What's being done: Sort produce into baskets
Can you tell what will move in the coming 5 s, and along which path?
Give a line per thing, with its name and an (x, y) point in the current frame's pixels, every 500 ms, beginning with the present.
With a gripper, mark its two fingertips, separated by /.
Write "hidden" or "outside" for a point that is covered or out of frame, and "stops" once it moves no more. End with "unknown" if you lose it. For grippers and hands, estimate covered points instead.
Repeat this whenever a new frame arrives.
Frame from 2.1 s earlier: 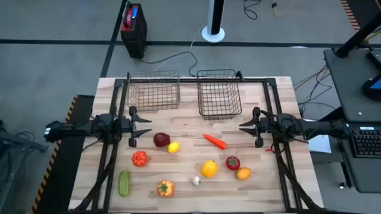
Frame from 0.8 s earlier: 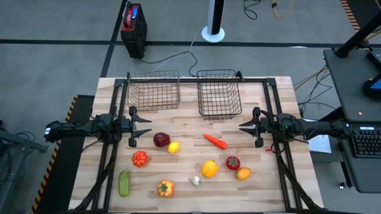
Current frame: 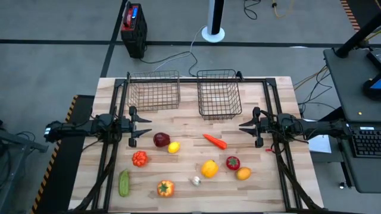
robot's left gripper: (152, 123)/(152, 130) (152, 123)/(152, 130) (152, 122)/(152, 129) (147, 117)/(146, 123) (148, 117)/(148, 123) (149, 115)/(148, 121) (156, 114)/(156, 120) (163, 111)/(165, 117) stops
robot's right gripper: (238, 130)/(238, 127) (238, 130)/(238, 127) (238, 126)/(238, 123) (239, 122)/(239, 121) (239, 126)/(239, 125) (231, 121)/(231, 118) (228, 127)/(229, 125) (226, 140)/(227, 138) (220, 146)/(221, 138) stops

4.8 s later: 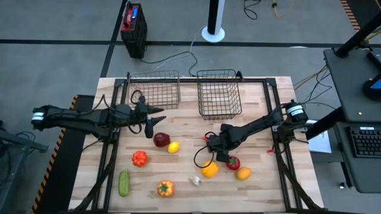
orange carrot: (215, 142) (210, 136) (212, 123) (215, 109) (217, 99) stops
robot's left gripper: (165, 111)/(166, 117) (166, 112)/(168, 118) (167, 110)/(169, 116) (167, 112)/(169, 117) (168, 119)/(169, 125) (169, 134)/(169, 140) (167, 140)/(168, 146) (160, 139)/(162, 147) (161, 133)/(162, 146) stops
robot's right gripper: (220, 146)/(221, 141) (214, 140)/(215, 134) (219, 101)/(222, 96) (219, 98)/(223, 92) (217, 100)/(221, 93) (215, 119)/(217, 110) (214, 128)/(216, 119) (216, 130)/(217, 121) stops

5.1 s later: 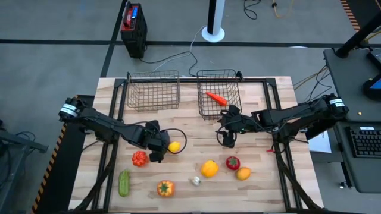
dark red apple: hidden (162, 140) (163, 140) (162, 140) (162, 140) (163, 141) (163, 137) (163, 120) (161, 105) (159, 89) (160, 92)
robot's left gripper: (161, 134)/(163, 147) (161, 134)/(163, 147) (160, 134)/(163, 146) (160, 134)/(163, 148) (160, 132)/(163, 146) (160, 133)/(163, 147) (161, 134)/(164, 146) (159, 118)/(164, 131) (153, 89)/(160, 99) stops

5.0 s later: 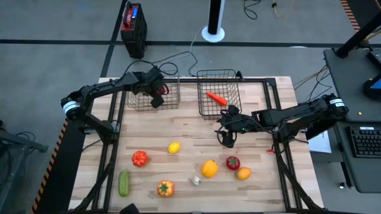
robot's left gripper: (152, 88)/(159, 98) (153, 87)/(160, 98) (156, 95)/(164, 107) (162, 122)/(167, 137) (158, 142)/(163, 157) (157, 143)/(163, 158) (153, 135)/(159, 150) (153, 130)/(158, 145) stops
robot's right gripper: (215, 130)/(216, 122) (215, 130)/(216, 122) (214, 132)/(215, 123) (219, 142)/(221, 133) (237, 154)/(240, 146) (246, 151)/(251, 145) (242, 158)/(246, 152) (232, 164)/(238, 154) (231, 166)/(238, 153) (231, 167)/(238, 155) (230, 170)/(237, 157)

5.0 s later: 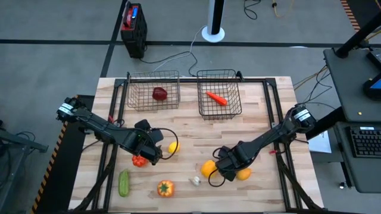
red tomato with green stem: hidden hidden hidden hidden hidden (202, 152) (198, 147) (198, 141) (198, 142) (198, 145) (197, 146)
robot's left gripper: (154, 130)/(160, 145) (154, 130)/(160, 145) (154, 131)/(161, 145) (155, 131)/(162, 145) (169, 136)/(173, 152) (186, 140)/(188, 158) (184, 135)/(183, 150) (187, 135)/(187, 146) (199, 137)/(198, 152) (208, 144)/(204, 159) (208, 145)/(205, 157)
robot's right gripper: (230, 170)/(237, 157) (229, 171)/(236, 159) (229, 170)/(235, 159) (229, 169)/(235, 159) (217, 161)/(222, 150) (197, 159)/(197, 144) (196, 153)/(195, 138) (195, 147)/(196, 133) (195, 148)/(195, 134) (196, 153)/(195, 138) (196, 153)/(194, 139)

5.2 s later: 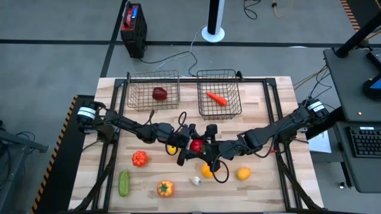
red tomato with green stem: (197, 146) (198, 142) (198, 137) (188, 122) (174, 106) (148, 91) (145, 96) (144, 100) stops
robot's left gripper: (208, 145)/(205, 156) (208, 138)/(206, 149) (208, 135)/(206, 146) (203, 124)/(202, 135) (180, 98)/(185, 106) (151, 88)/(160, 93) (149, 91)/(158, 95) (147, 90)/(157, 96) (164, 108)/(171, 119) (168, 143)/(171, 157) (169, 148)/(173, 161)
robot's right gripper: (196, 154)/(195, 138) (197, 149)/(197, 133) (198, 143)/(199, 127) (199, 140)/(200, 124) (202, 133)/(206, 118) (203, 131)/(208, 116) (203, 131)/(208, 117) (203, 131)/(208, 117) (202, 140)/(206, 125) (202, 142)/(206, 127) (214, 156)/(216, 141)

